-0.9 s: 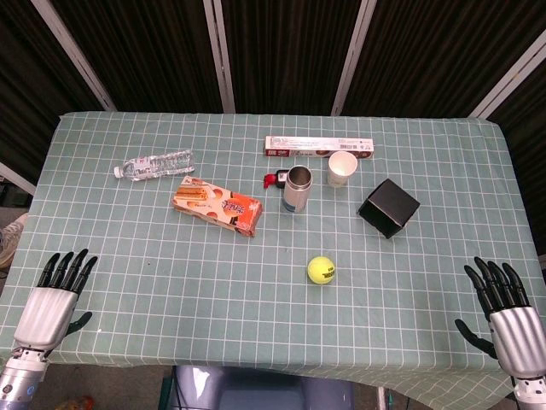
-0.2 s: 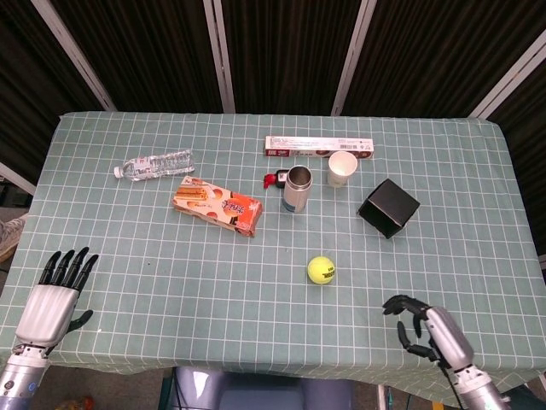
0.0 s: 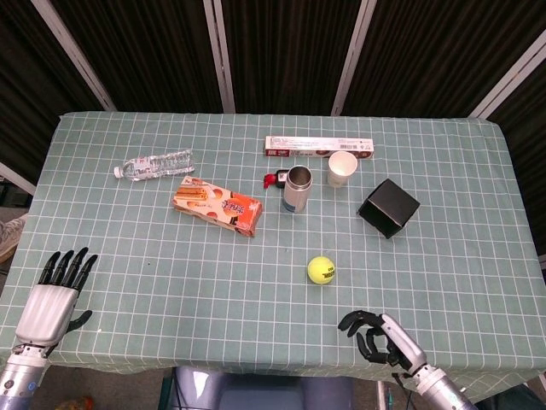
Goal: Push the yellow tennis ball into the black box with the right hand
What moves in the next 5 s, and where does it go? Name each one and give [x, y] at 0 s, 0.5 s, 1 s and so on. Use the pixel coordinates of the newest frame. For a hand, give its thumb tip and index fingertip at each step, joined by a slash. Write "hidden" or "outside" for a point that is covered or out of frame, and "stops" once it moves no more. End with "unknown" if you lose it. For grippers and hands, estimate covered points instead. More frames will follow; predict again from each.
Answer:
yellow tennis ball: [321, 270] [321, 270] [321, 270] [321, 269] [323, 264] [327, 250] [335, 240] [344, 234] [359, 225] [377, 214] hidden
left robot hand: [90, 312]/[96, 255] [87, 307]/[90, 250] [83, 302]/[82, 245] [83, 300]/[82, 243] [82, 298]/[81, 241] [81, 296]/[80, 240] [80, 295]/[78, 239] [78, 294]/[76, 238] [80, 294]/[78, 239] stops
right robot hand: [358, 333]/[348, 336] [338, 349]/[314, 323] [322, 333]/[305, 307] [315, 328]/[299, 303] [309, 318]/[294, 294] [313, 296]/[299, 272] [306, 275]/[299, 255] [306, 258]/[303, 240] [322, 246]/[320, 229] [341, 235]/[340, 221] [360, 226]/[351, 219]

